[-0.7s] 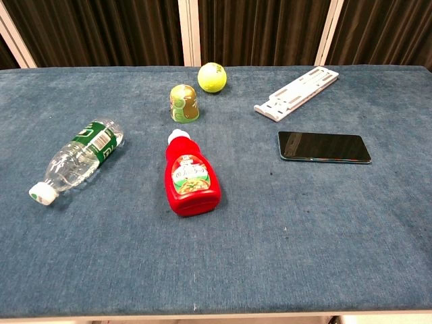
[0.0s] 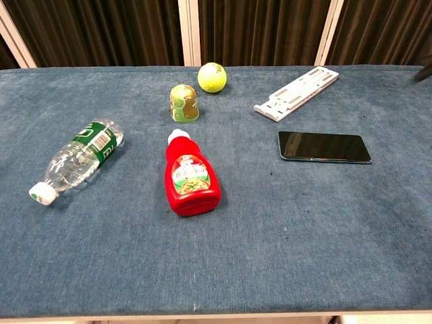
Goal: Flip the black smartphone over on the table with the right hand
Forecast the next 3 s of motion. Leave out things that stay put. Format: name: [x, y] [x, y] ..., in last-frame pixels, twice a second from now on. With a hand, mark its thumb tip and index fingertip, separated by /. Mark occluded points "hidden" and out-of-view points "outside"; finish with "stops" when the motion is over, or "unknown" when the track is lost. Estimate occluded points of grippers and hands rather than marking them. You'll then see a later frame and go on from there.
black smartphone with teal back: [324, 147] [324, 147] [324, 147] [325, 144] [329, 138] [337, 137] [333, 136]
right robot hand: [431, 111]/[414, 80] [346, 161]/[331, 124] [332, 166]/[321, 132] [327, 163]/[318, 134] [338, 146]/[326, 130] [350, 140]/[336, 127] [341, 124]/[326, 116]

